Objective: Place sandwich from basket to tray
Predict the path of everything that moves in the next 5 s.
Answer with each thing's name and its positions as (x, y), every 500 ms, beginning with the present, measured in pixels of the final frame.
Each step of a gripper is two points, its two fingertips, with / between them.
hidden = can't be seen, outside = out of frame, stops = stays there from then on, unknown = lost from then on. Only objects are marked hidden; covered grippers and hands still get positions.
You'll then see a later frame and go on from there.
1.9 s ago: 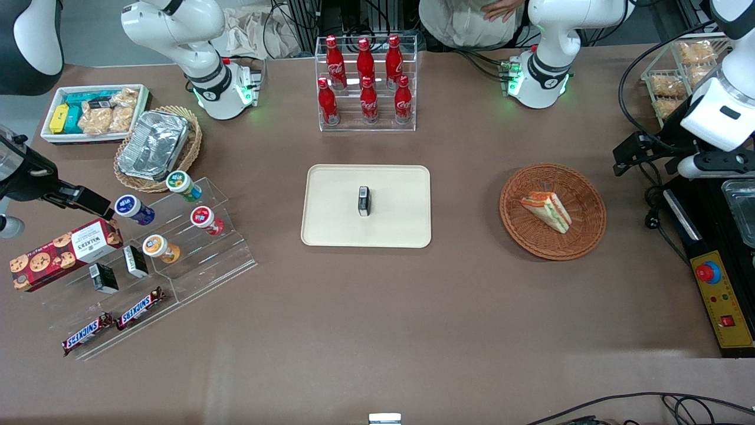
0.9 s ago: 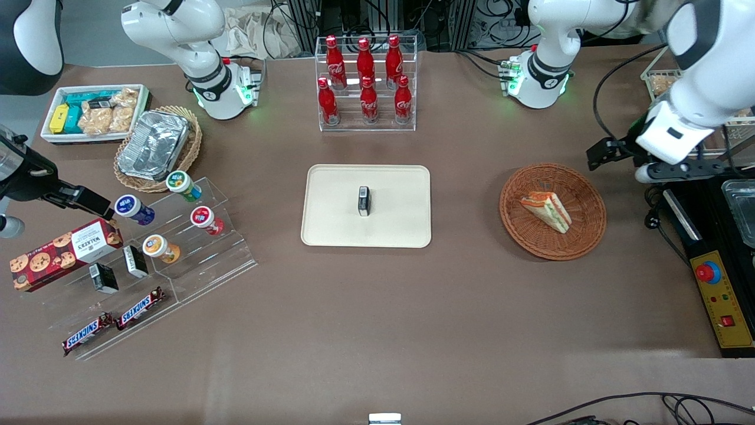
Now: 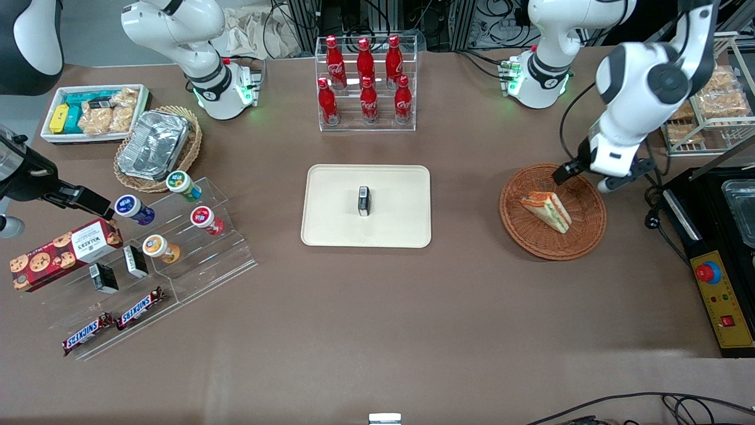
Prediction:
wrapped triangular sandwich: (547, 210) (547, 210) (547, 210) (547, 210) (547, 210) (547, 210) (547, 210) (549, 205) (552, 189) (555, 173) (550, 160)
gripper: (558, 182)/(586, 168) (546, 199)/(569, 180) (543, 209)/(563, 188) (546, 210)/(566, 188) (550, 213)/(568, 189) (545, 219)/(560, 195) (543, 216)/(557, 195) (551, 204)/(557, 196) (574, 181)/(578, 177) (588, 152)/(595, 150) (546, 136)/(553, 136)

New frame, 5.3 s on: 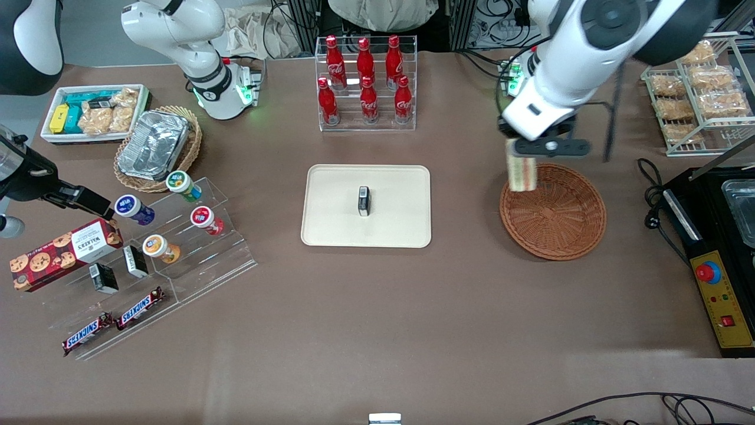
wrapped triangular sandwich: (521, 164) (465, 186) (427, 200) (416, 205) stops
gripper: (516, 143)/(523, 143) (453, 164)/(460, 164) (419, 186)/(425, 187) (408, 188)/(413, 189) (410, 193)/(415, 194) (407, 195)/(422, 197) (418, 194)/(452, 196) (492, 185)/(532, 187) (564, 194)/(611, 198) (607, 182)/(659, 184) (655, 152)/(708, 159)

